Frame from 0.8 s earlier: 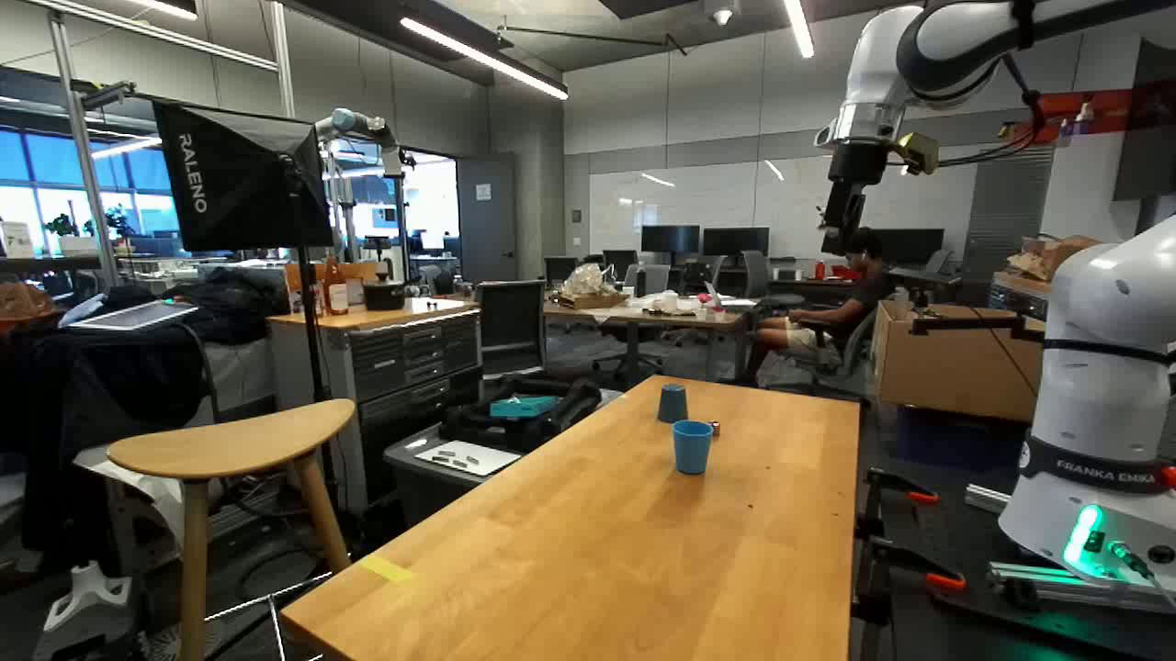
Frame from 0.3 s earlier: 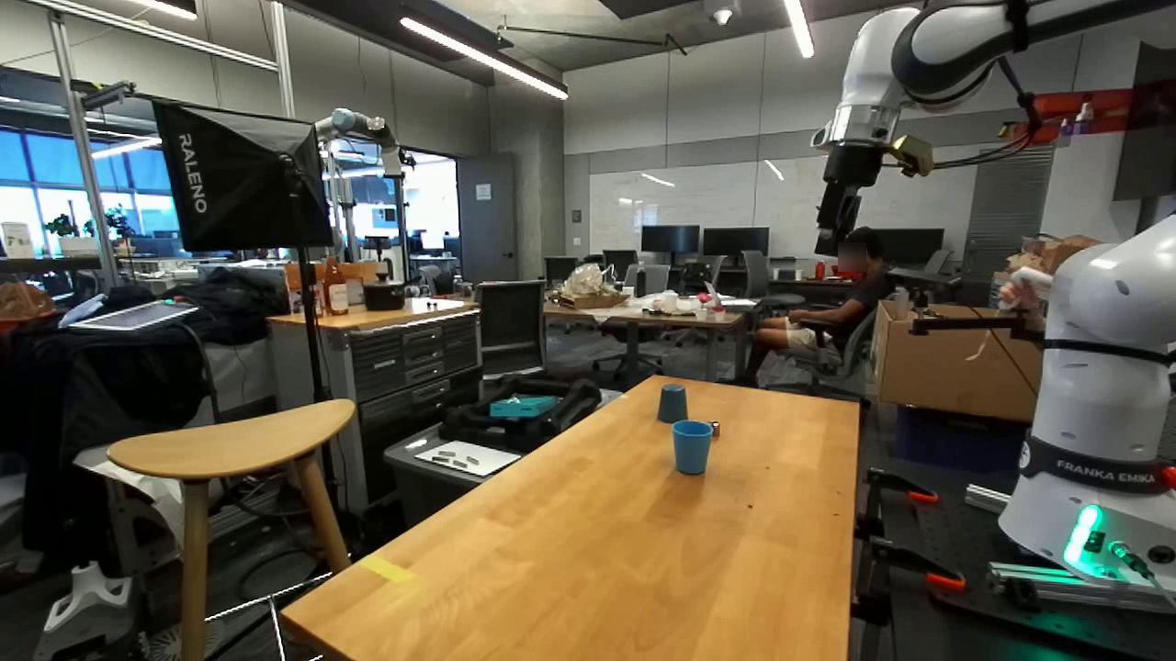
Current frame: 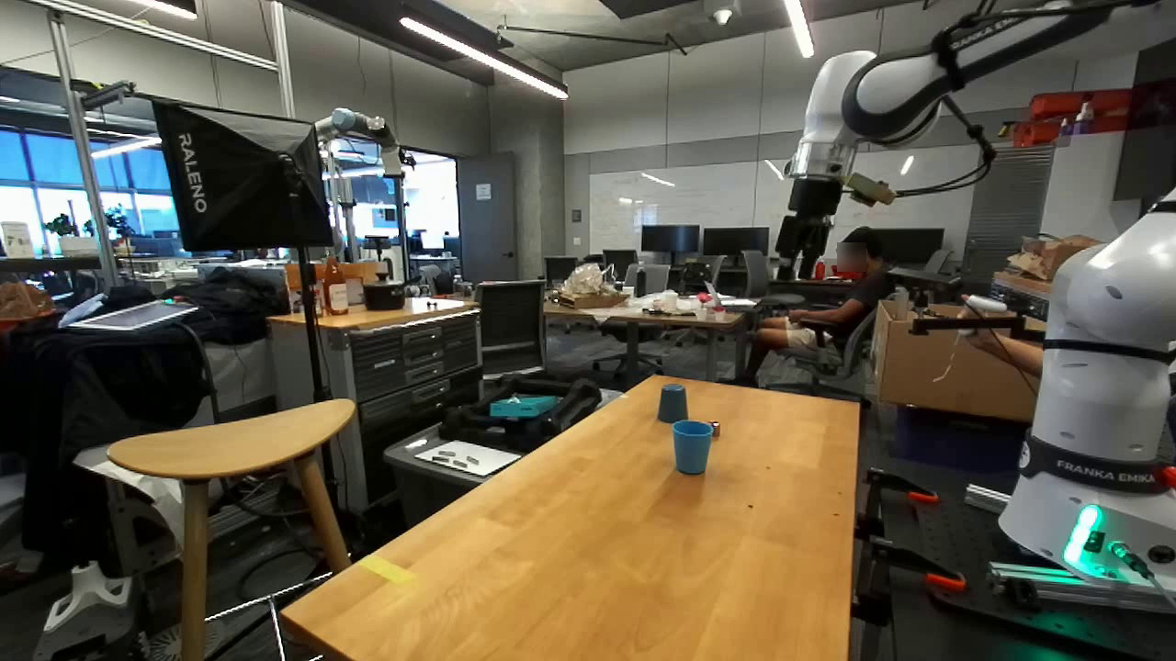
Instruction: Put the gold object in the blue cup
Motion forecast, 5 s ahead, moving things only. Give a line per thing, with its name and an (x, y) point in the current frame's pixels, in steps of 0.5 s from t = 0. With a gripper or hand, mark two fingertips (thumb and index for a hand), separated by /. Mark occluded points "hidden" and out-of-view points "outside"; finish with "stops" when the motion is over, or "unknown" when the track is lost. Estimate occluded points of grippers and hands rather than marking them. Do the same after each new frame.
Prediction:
small gold object: (711, 430) (711, 430) (711, 430) (711, 430) (711, 430) (711, 429) (710, 426) (708, 423) (707, 406) (713, 397) (713, 413)
human hand: (974, 303)/(957, 310) (958, 310)/(940, 315) (949, 323)/(932, 330) (941, 338)/(924, 345) (947, 359)/(928, 364) (951, 349)/(932, 357) (962, 331)/(943, 336) (973, 312)/(954, 315) (982, 295)/(963, 298) (972, 295)/(952, 300) (955, 300)/(935, 303)
gripper: (804, 277)/(786, 279) (781, 322)/(752, 329) (764, 346)/(733, 355) (741, 386)/(706, 396) (738, 410)/(703, 420) (730, 430)/(701, 438) (715, 431)/(702, 435) (718, 430)/(706, 433) (713, 410)/(701, 413) (721, 394)/(710, 397) (722, 422)/(711, 426)

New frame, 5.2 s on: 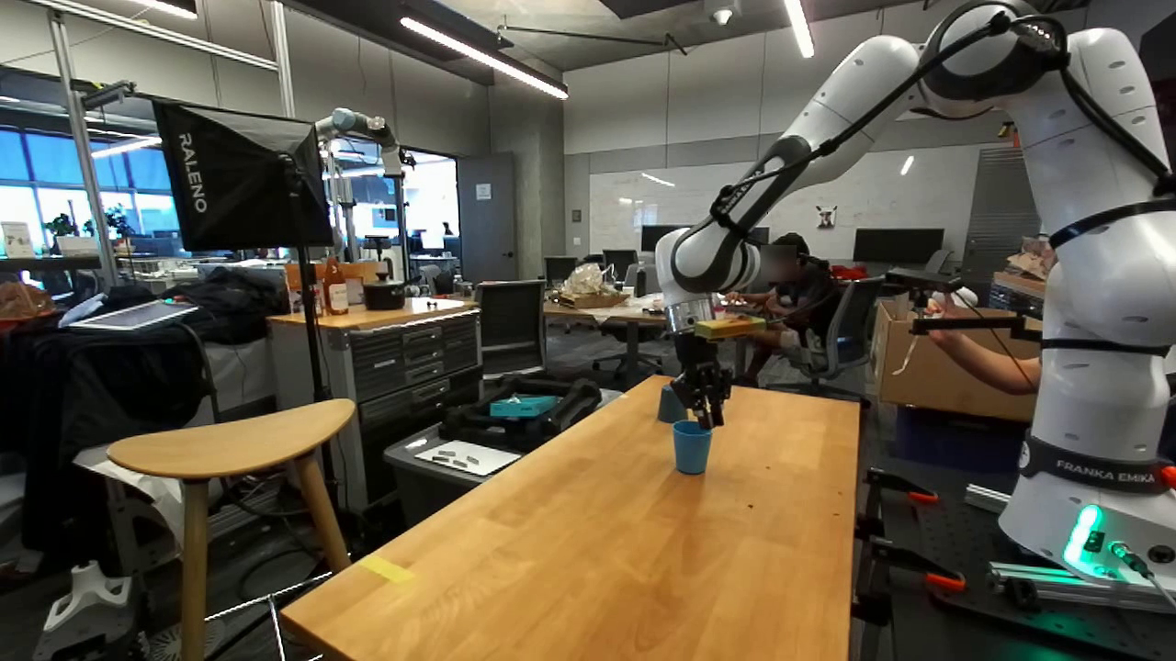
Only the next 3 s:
human hand: (950, 301)/(930, 303) (943, 310)/(922, 313) (944, 309)/(922, 313) (958, 293)/(936, 297) (972, 279)/(951, 283) (986, 265)/(965, 270) (996, 255)/(976, 261)
gripper: (719, 425)/(708, 429) (711, 425)/(700, 428) (706, 432)/(687, 437) (695, 429)/(693, 430) (703, 385)/(701, 386) (727, 326)/(715, 331) (745, 299)/(723, 307)

